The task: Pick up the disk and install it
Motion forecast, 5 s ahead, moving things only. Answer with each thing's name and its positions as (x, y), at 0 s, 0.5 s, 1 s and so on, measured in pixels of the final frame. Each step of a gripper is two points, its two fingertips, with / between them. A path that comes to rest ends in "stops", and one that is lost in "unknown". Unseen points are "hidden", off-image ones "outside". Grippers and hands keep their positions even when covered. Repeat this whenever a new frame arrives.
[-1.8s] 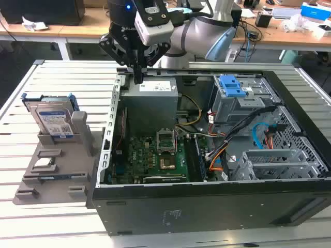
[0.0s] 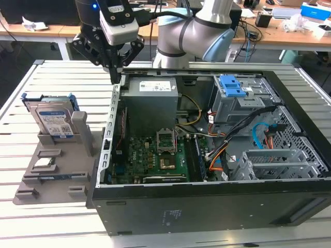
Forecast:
black robot gripper: (114, 84)/(118, 83) (108, 84)/(112, 83) (101, 84)/(105, 83) (95, 84)/(99, 83) (88, 84)/(92, 83) (80, 84)/(84, 83) (76, 84)/(80, 83) (72, 84)/(76, 83) (66, 84)/(70, 83) (60, 84)/(64, 83) (53, 84)/(57, 83)

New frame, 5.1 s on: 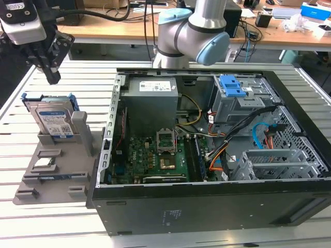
black robot gripper: (52, 84)/(56, 83) (47, 84)/(51, 83) (42, 84)/(46, 83) (35, 84)/(40, 83) (30, 84)/(35, 83) (24, 84)/(28, 83) (16, 84)/(21, 83) stops

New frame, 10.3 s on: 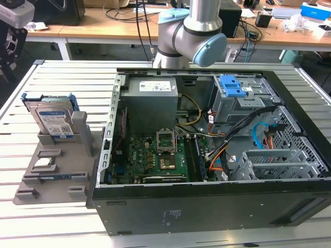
black robot gripper: (13, 84)/(17, 82) (13, 84)/(17, 82) (13, 84)/(17, 82) (13, 84)/(17, 82) (13, 85)/(17, 82) (13, 85)/(17, 82) (13, 85)/(17, 82) (13, 85)/(17, 82) (13, 85)/(17, 82) (10, 86)/(18, 79) (5, 88)/(18, 76)

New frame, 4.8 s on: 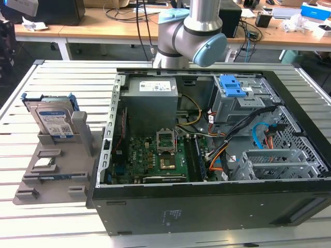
black robot gripper: (7, 87)/(18, 78) (3, 88)/(19, 74) (3, 88)/(19, 74) (6, 88)/(21, 75) (10, 89)/(23, 75) (12, 90)/(24, 76) (13, 91)/(25, 78) (15, 92)/(26, 79) (16, 93)/(27, 80) (17, 94)/(28, 81) (19, 96)/(29, 83)

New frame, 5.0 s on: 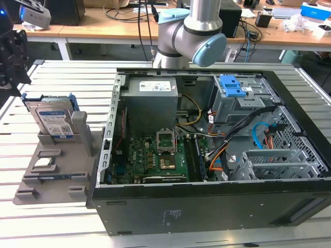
black robot gripper: (19, 96)/(29, 83) (21, 97)/(31, 84) (23, 98)/(33, 85) (26, 97)/(36, 85) (29, 98)/(38, 85) (31, 99)/(40, 86) (33, 100)/(42, 88) (35, 102)/(44, 89) (37, 104)/(46, 91) (39, 106)/(48, 94) (41, 109)/(50, 97)

